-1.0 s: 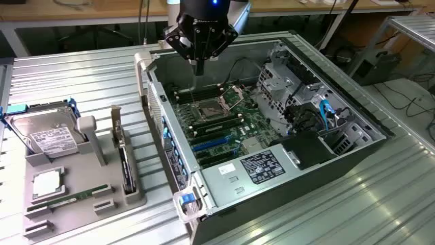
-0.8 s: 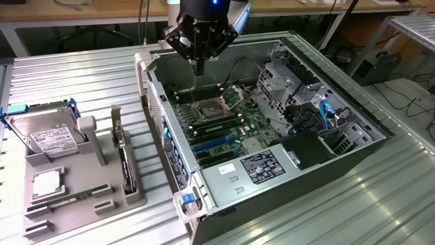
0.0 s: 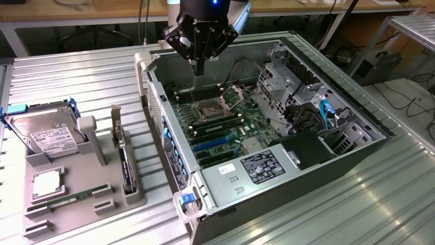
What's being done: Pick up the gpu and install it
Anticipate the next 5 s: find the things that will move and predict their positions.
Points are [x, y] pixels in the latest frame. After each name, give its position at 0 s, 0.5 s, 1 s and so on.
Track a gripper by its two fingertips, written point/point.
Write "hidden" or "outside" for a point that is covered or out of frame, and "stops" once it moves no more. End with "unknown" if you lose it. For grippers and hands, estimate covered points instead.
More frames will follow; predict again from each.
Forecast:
gripper: [198, 73]/[198, 73] [198, 74]/[198, 74] [194, 81]/[194, 81] [183, 87]/[183, 87] [170, 94]/[170, 94] [156, 100]/[156, 100] [143, 107]/[142, 107] [127, 115]/[127, 115] [119, 120]/[119, 120] stops

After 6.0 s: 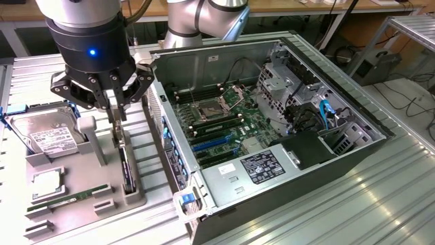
gripper: [123, 119]/[116, 120] [128, 119]/[110, 122] [130, 123]/[110, 127] [131, 127]/[111, 131] [131, 131]/[112, 135] [131, 134]/[112, 138] [130, 138]/[111, 142] [129, 141]/[111, 145] [130, 145]/[111, 148] [130, 147]/[112, 151] [131, 151]/[114, 155]

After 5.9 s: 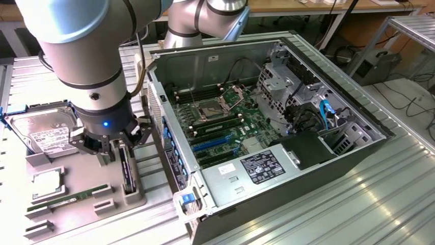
graphics card: [124, 155] [124, 155] [124, 155] [124, 155] [123, 155] [123, 156] [123, 156] [122, 156] [122, 154] [121, 152] [119, 146]
gripper: [132, 155]/[115, 159] [132, 157]/[115, 161] [132, 157]/[115, 161] [132, 158]/[115, 161] [132, 158]/[115, 162] [132, 158]/[115, 162] [128, 159]/[119, 161] [127, 159]/[119, 161] [127, 158]/[119, 160] [126, 155]/[117, 157] [124, 149]/[115, 152]

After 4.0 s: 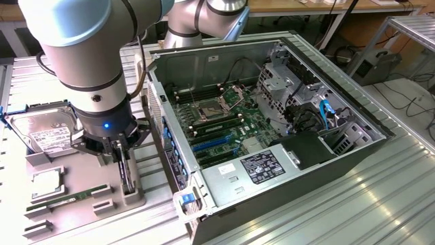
graphics card: [122, 154] [121, 152] [119, 146] [117, 138] [114, 128] [112, 115] [117, 103] [132, 95] [152, 91] [171, 87] [190, 84]
gripper: [127, 158]/[119, 160] [126, 155]/[117, 157] [124, 149]/[115, 152] [122, 141]/[112, 143] [119, 132]/[109, 134] [118, 119]/[107, 122] [121, 108]/[110, 111] [134, 94]/[123, 96] [157, 82]/[145, 85] [176, 79]/[165, 81] [192, 78]/[182, 80]

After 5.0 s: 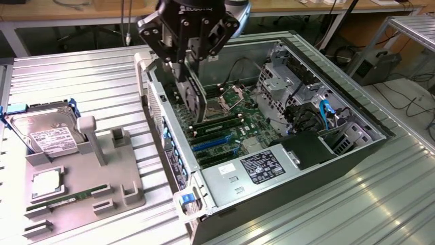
graphics card: [190, 84] [205, 84] [219, 84] [227, 83] [233, 83] [239, 82] [243, 82] stops
gripper: [192, 78]/[182, 80] [205, 80]/[196, 82] [222, 81]/[213, 83] [231, 81]/[223, 83] [240, 81]/[233, 83] [248, 82]/[241, 83] stops

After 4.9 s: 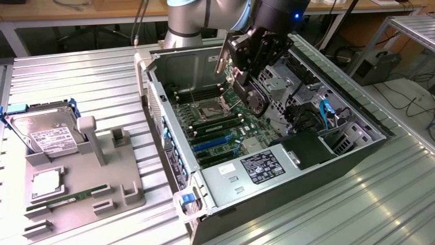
graphics card: [243, 82] [242, 82] [241, 83] [241, 84] [240, 84] [240, 85] [239, 86] [238, 87] [238, 88] [237, 89] [235, 91]
gripper: [249, 82]/[243, 84] [249, 82]/[243, 84] [249, 83]/[244, 86] [249, 84]/[244, 87] [249, 84]/[245, 88] [248, 85]/[245, 89] [247, 86]/[245, 90] stops

